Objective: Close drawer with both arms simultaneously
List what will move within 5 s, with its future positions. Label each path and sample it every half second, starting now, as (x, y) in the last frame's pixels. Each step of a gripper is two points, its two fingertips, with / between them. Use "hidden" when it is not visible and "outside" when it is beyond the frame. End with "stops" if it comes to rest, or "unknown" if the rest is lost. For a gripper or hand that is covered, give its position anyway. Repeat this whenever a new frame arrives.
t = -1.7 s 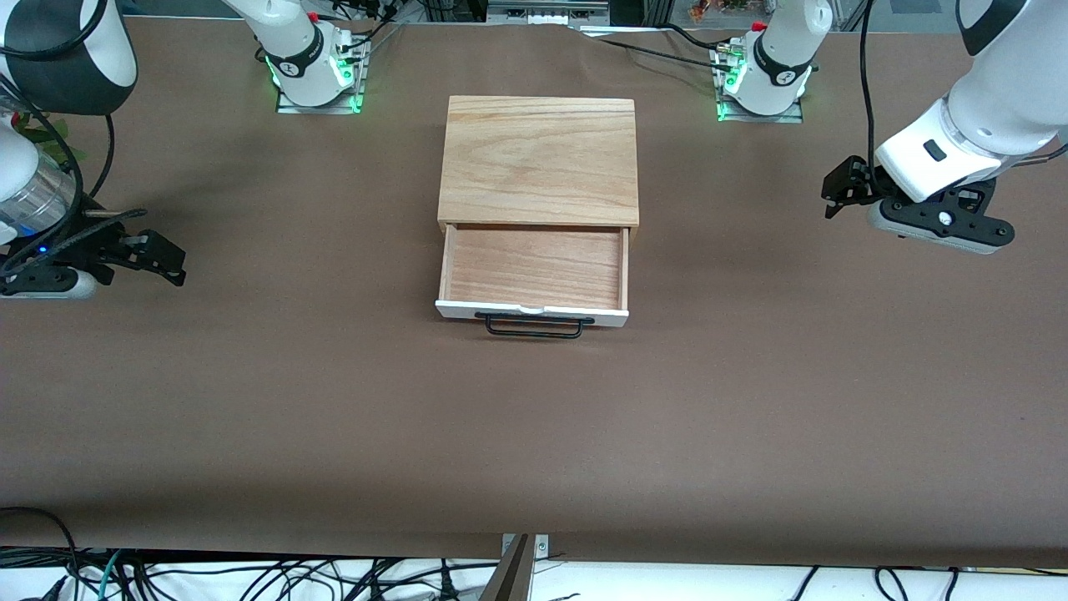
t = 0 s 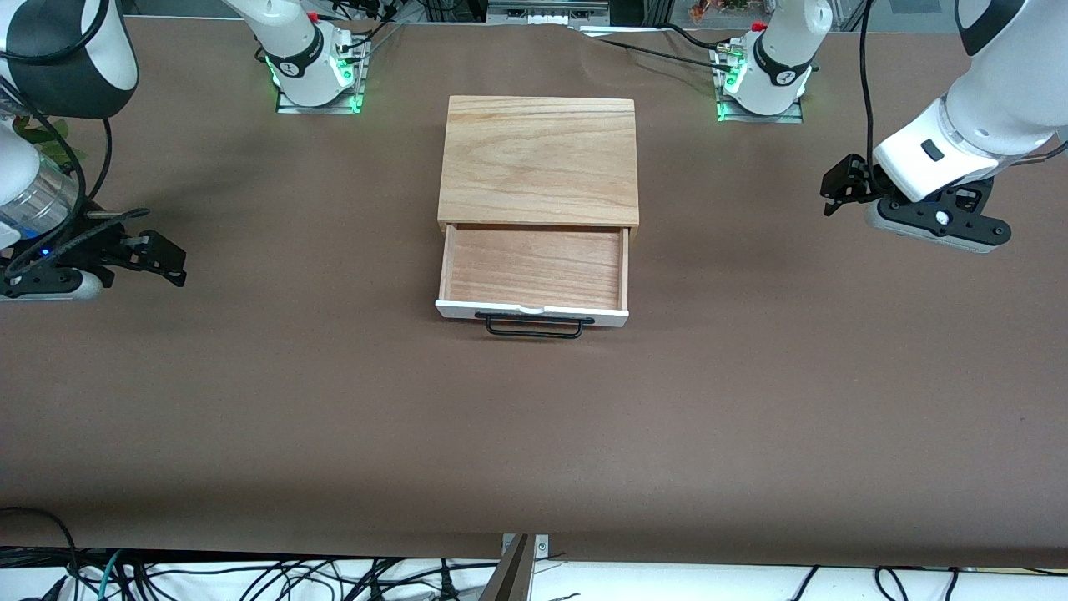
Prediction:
robot's left gripper: (827, 210)/(893, 226) (825, 211)/(891, 228) (821, 215)/(886, 232) (794, 215)/(856, 235) (760, 248)/(819, 271) (664, 316)/(714, 342) (590, 352)/(637, 366) (568, 338)/(613, 350) (567, 326)/(612, 338) stops
robot's right gripper: (116, 282)/(181, 282) (114, 283)/(180, 281) (114, 283)/(180, 281) (141, 290)/(205, 286) (242, 328)/(300, 317) (300, 355)/(354, 341) (363, 367)/(413, 350) (397, 358)/(444, 340) (418, 348)/(464, 329) (435, 339)/(480, 318) (436, 336)/(481, 315)

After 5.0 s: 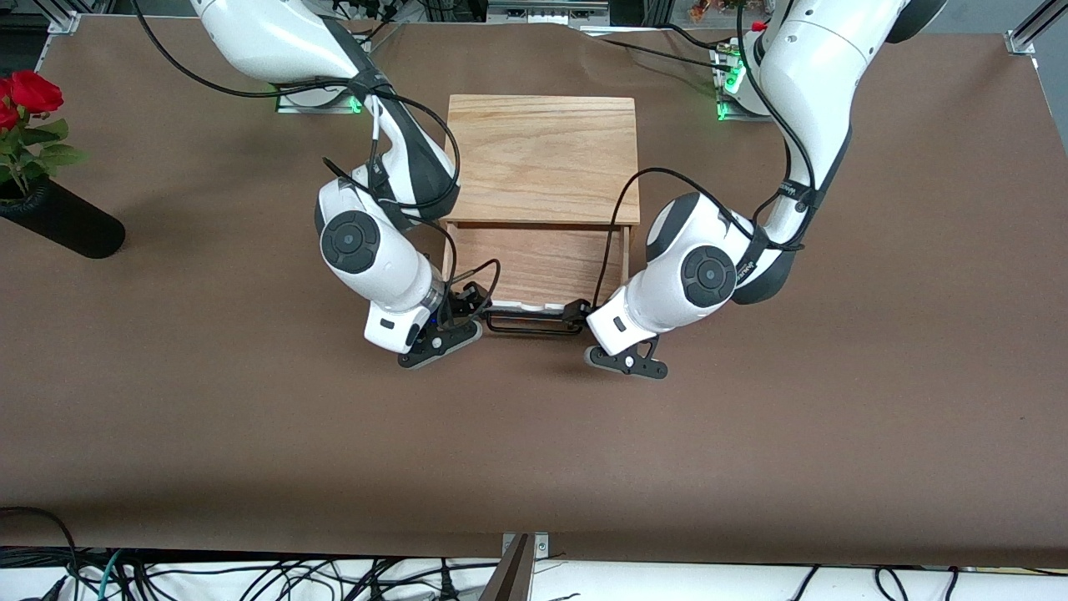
white-fronted wooden drawer: (534, 262) (535, 254) (536, 245) (537, 228) (537, 214) (539, 202) (539, 193) (539, 185) stops
robot's left gripper: (569, 323)/(613, 334) (569, 313)/(614, 323) (570, 304)/(615, 313) (571, 283)/(616, 292) (568, 270)/(612, 280) (567, 256)/(611, 267) (567, 245)/(610, 256) stops
robot's right gripper: (436, 337)/(481, 315) (441, 330)/(485, 308) (444, 321)/(488, 299) (451, 300)/(492, 277) (454, 288)/(495, 264) (454, 276)/(494, 251) (456, 265)/(496, 241) (461, 256)/(500, 231) stops

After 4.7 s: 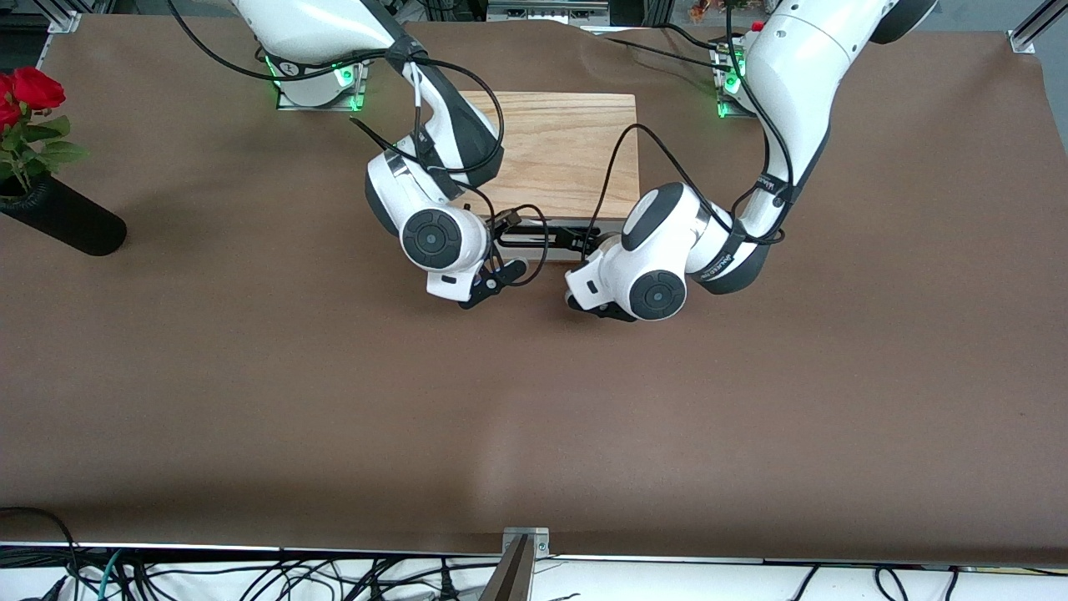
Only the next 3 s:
robot's left gripper: (570, 233)/(613, 245) (574, 249)/(619, 260) (589, 272)/(636, 282) (665, 312)/(720, 321) (783, 310)/(850, 315) (832, 259)/(899, 260) (826, 241)/(892, 243)
robot's right gripper: (462, 253)/(501, 228) (468, 263)/(508, 238) (443, 299)/(487, 276) (369, 338)/(420, 322) (257, 355)/(316, 349) (97, 329)/(164, 330) (67, 270)/(142, 269)

